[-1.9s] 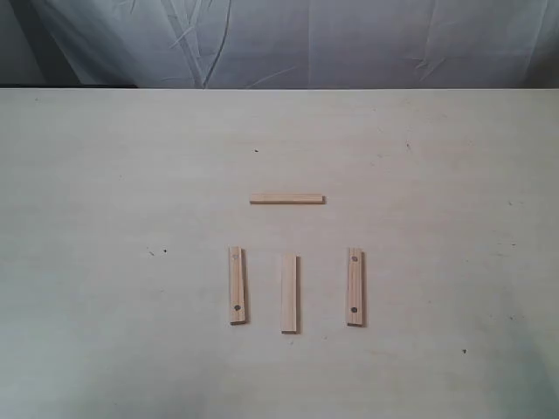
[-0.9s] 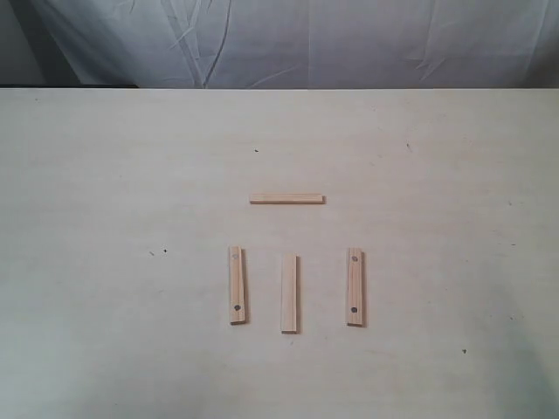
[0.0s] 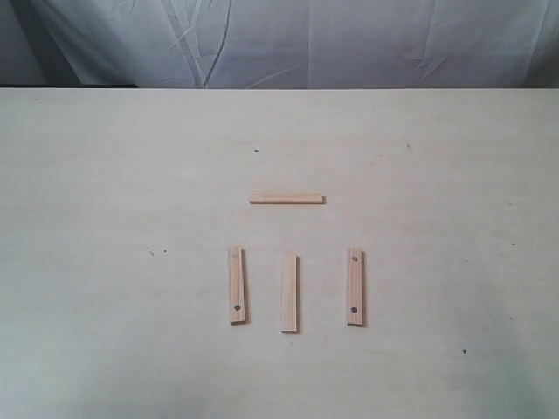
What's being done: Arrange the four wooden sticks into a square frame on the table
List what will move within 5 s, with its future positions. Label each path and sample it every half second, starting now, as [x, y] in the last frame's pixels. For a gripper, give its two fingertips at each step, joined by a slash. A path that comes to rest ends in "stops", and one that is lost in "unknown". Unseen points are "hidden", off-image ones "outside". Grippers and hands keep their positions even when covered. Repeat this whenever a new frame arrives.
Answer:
wooden stick with two dots: [355, 287] [355, 287] [355, 287] [355, 287] [355, 287] [355, 287] [332, 235] [314, 207] [315, 214] [315, 220] [315, 220]
robot's right gripper: outside outside [538, 257]/[538, 257] [377, 246]/[377, 246] [338, 267]/[367, 268] [343, 289]/[375, 291] [331, 248]/[350, 249] [308, 210]/[325, 210] [315, 222]/[331, 222] [304, 217]/[334, 219] [316, 188]/[318, 188]

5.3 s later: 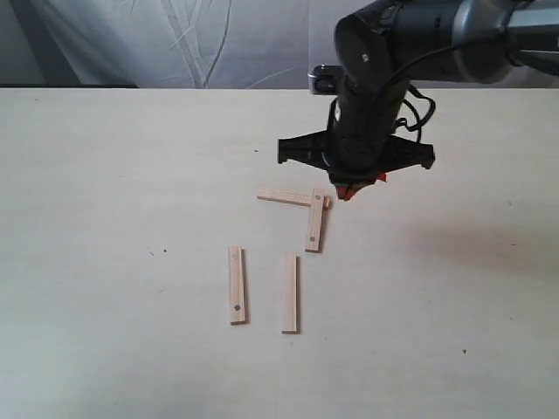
plain wooden stick: [289, 293] [289, 293] [289, 293] [289, 293] [289, 293] [289, 293] [289, 293] [289, 293] [289, 293] [289, 293] [277, 251]
wooden stick with two dots: [237, 285] [237, 285] [237, 285] [237, 285] [237, 285] [237, 285] [234, 289] [225, 300] [219, 309] stops
robot's left gripper: outside outside outside outside [77, 107]/[78, 107] [255, 190]/[255, 190] [252, 240]/[253, 240] [219, 265]/[219, 265] [278, 249]/[278, 249] [271, 271]/[308, 282] [278, 291]/[298, 296]
robot's right gripper: [347, 196]/[347, 196] [472, 212]/[472, 212] [499, 219]/[499, 219] [499, 215]/[499, 215] [489, 206]/[489, 206] [484, 198]/[484, 198] [481, 195]/[481, 195] stops

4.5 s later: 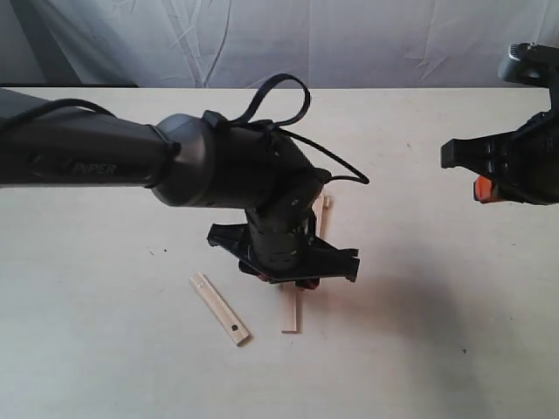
plain wooden stick: [289, 293] [276, 248] [263, 203] [260, 200] [259, 203] [261, 208] stops
robot's left gripper: [270, 275]/[307, 285] [278, 291]/[296, 296] [261, 214]/[278, 219] [254, 196]/[270, 200] [255, 197]/[270, 202] [249, 197]/[272, 204] [229, 211]/[230, 212] [226, 264]/[226, 264] [220, 280]/[210, 295] [229, 285]/[202, 315] [216, 307]/[201, 321]

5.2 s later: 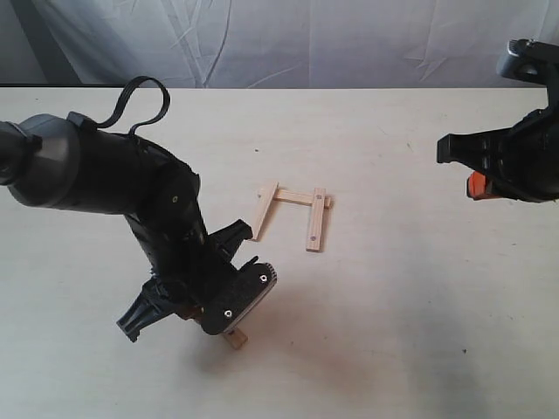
wooden stick with two dots: [214, 314] [263, 245] [292, 211] [290, 227] [287, 233] stops
robot's left gripper: [217, 306]/[202, 320] [269, 215]/[261, 232] [290, 208]/[284, 224] [286, 226]/[280, 241] [286, 225]/[280, 239] [287, 213]/[277, 238] [203, 200]/[203, 201] [123, 142]/[123, 142] [108, 150]/[108, 151] stops
robot's right gripper: [472, 189]/[472, 189] [471, 190]/[471, 190] [471, 192]/[471, 192] [471, 191]/[471, 191] [471, 191]/[471, 191] [470, 189]/[470, 189] [470, 188]/[470, 188] [553, 186]/[553, 186] outside outside outside

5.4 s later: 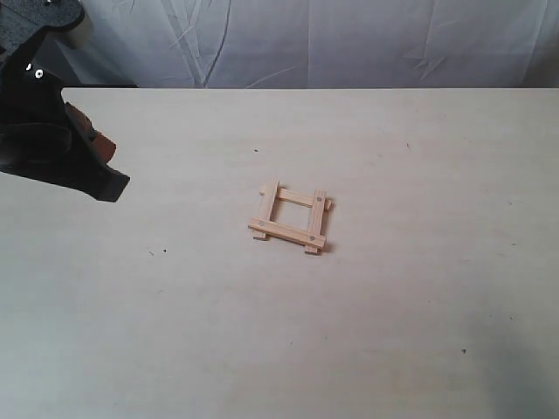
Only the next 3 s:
robot's left gripper: [107, 152]/[107, 152] [106, 151]/[106, 152] [105, 150]/[105, 151] [37, 105]/[37, 106] outside outside outside

